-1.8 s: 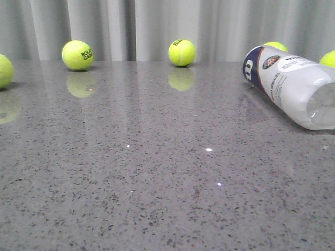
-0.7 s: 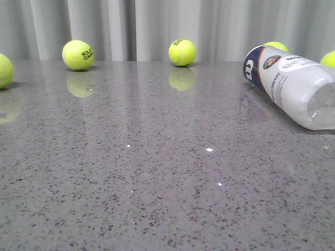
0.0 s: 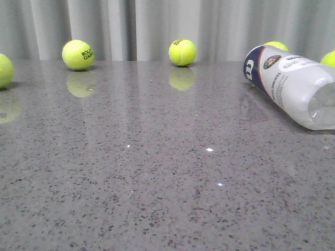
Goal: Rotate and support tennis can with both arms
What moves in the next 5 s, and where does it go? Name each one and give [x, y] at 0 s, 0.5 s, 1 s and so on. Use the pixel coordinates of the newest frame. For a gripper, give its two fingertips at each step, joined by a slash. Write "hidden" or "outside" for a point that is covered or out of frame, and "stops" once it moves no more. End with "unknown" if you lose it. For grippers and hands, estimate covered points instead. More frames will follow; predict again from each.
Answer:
white and blue tennis can: [294, 84] [295, 84] [297, 84] [300, 84] [286, 40] [214, 43] [198, 69] [194, 91] [194, 91] [195, 95] [196, 97]
robot's right gripper: outside outside [296, 76]/outside [284, 110]/[321, 114] [279, 78]/[306, 78] [212, 83]/[213, 66] [200, 129]/[195, 110] [200, 132]/[195, 108] [202, 123]/[196, 100] [210, 111]/[203, 88] [213, 91]/[213, 72]

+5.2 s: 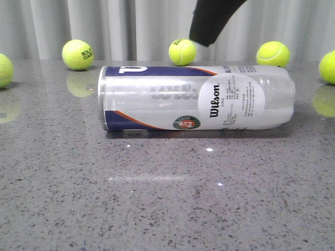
white and blue tennis can: [196, 98] [196, 99] [202, 116] [211, 142] [218, 167] [219, 170] [213, 149] [208, 131] [204, 120] [200, 109] [208, 134]
robot's right gripper: [215, 74]/[221, 58] [280, 1]/outside outside outside outside outside outside stops

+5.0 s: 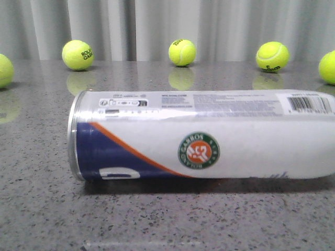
white and blue tennis can: [208, 134] [213, 150] [206, 126] [199, 108] [200, 108] [210, 119] [150, 71] [82, 42] [3, 80] [5, 86] [8, 74]
robot's left gripper: outside outside outside outside [56, 91]/[85, 48] [130, 123]/[154, 87] [145, 77]/[147, 74] outside outside outside outside

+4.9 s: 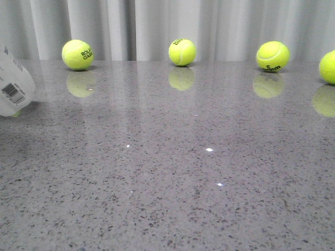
white and blue tennis can: [7, 77] [8, 60] [12, 52] [14, 48] stops
robot's left gripper: outside outside/[18, 1] outside outside outside outside outside outside outside outside outside

